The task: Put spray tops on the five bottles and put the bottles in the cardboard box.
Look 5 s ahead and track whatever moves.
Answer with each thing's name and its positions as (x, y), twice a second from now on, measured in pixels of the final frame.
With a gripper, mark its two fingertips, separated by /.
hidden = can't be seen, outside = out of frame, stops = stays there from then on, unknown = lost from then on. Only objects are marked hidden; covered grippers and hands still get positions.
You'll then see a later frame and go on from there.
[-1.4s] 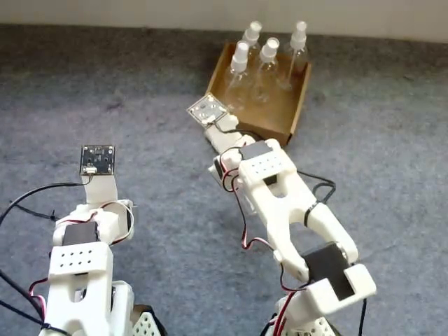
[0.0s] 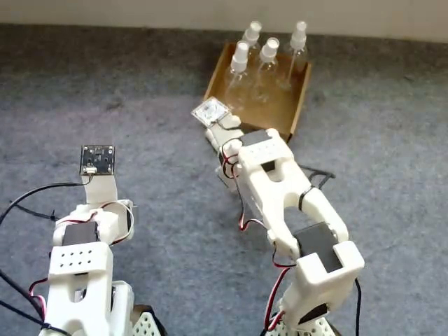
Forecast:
white spray top with tube: hidden hidden hidden hidden hidden (207, 155) (207, 159) (206, 165) (202, 169) (140, 164) (136, 114)
left gripper: (112, 214)/(134, 207) (112, 214)/(134, 207) (112, 214)/(134, 207) (122, 205)/(145, 197) (148, 181)/(170, 172) (174, 157)/(195, 146) (182, 155)/(201, 145) (186, 158)/(203, 148) (187, 158)/(204, 150) (126, 128)/(146, 120) (117, 78)/(147, 75)
right gripper: (232, 195)/(260, 176) (234, 197)/(262, 179) (236, 200)/(264, 181) (239, 203)/(266, 185) (243, 208)/(270, 190) (248, 214)/(274, 196) (249, 215)/(275, 197) (249, 215)/(275, 197) (248, 214)/(274, 196) (228, 195)/(255, 176) (208, 182)/(232, 162)

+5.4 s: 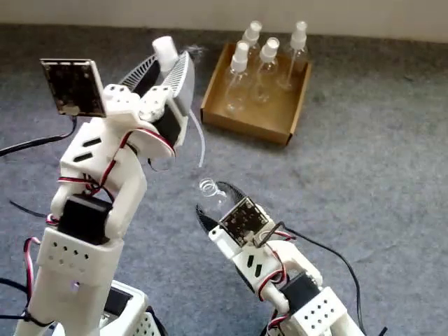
clear plastic bottle: (216, 209) (218, 213) (218, 212) (220, 206) (225, 196) (224, 179) (223, 176) (223, 184) (225, 190) (227, 189) (230, 188)
white spray top with tube: (179, 87) (188, 96) (199, 110) (206, 126) (207, 132) (211, 146) (209, 148) (212, 159) (216, 166) (220, 165) (223, 164)
left gripper: (162, 52)/(190, 50) (174, 61)/(200, 59) (186, 75)/(211, 73) (195, 91)/(219, 91) (197, 97)/(220, 97) (195, 116)/(222, 117) (189, 118)/(218, 120) (202, 126)/(234, 136) (209, 132)/(244, 147) (192, 127)/(229, 139) (174, 121)/(213, 132)
right gripper: (197, 205)/(218, 182) (199, 211)/(220, 188) (199, 209)/(220, 187) (200, 202)/(223, 181) (204, 192)/(230, 172) (199, 178)/(225, 153) (197, 173)/(224, 148) (199, 182)/(226, 151) (200, 188)/(229, 154) (202, 185)/(232, 156) (205, 182)/(235, 158)

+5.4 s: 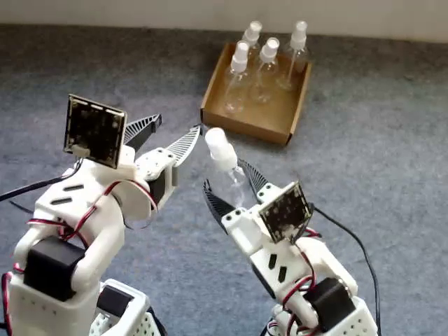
clear plastic bottle: (232, 188) (253, 164) (275, 140) (297, 116) (292, 104) (287, 91) (281, 100) (281, 102) (282, 104) (282, 109) (281, 114)
white spray top with tube: (226, 163) (250, 138) (275, 113) (299, 88) (296, 80) (293, 72) (283, 81) (284, 83) (288, 85) (288, 91) (288, 96)
left gripper: (160, 117)/(201, 126) (140, 138)/(176, 141) (119, 158)/(151, 156) (99, 179)/(127, 171) (102, 181)/(128, 173) (105, 184)/(130, 176) stops
right gripper: (206, 180)/(237, 159) (232, 156)/(262, 140) (257, 132)/(288, 121) (282, 108)/(313, 102) (277, 94)/(308, 89) (271, 79)/(303, 76) (263, 86)/(295, 81) (265, 87)/(296, 82) (268, 85)/(302, 80) (268, 83)/(307, 77) (269, 81)/(312, 75)

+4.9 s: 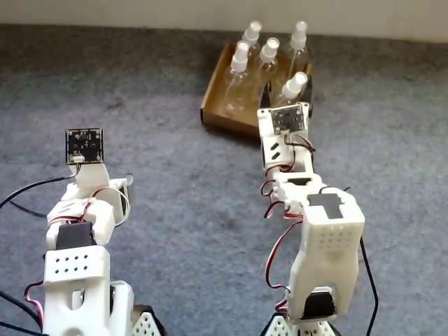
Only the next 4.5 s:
left gripper: (106, 184)/(130, 176) (106, 184)/(130, 176) (106, 186)/(131, 179) (109, 196)/(134, 188) (109, 196)/(134, 187) (109, 196)/(134, 187) (107, 187)/(122, 179) (114, 190)/(122, 183) (120, 203)/(129, 199) (124, 230)/(134, 228)
right gripper: (269, 81)/(310, 76) (269, 81)/(317, 75) (268, 81)/(319, 75) (264, 76)/(316, 70) (267, 50)/(325, 48) (282, 31)/(350, 27) (300, 116)/(334, 113) (298, 208)/(306, 207) (326, 199)/(333, 200) (318, 224)/(326, 226)

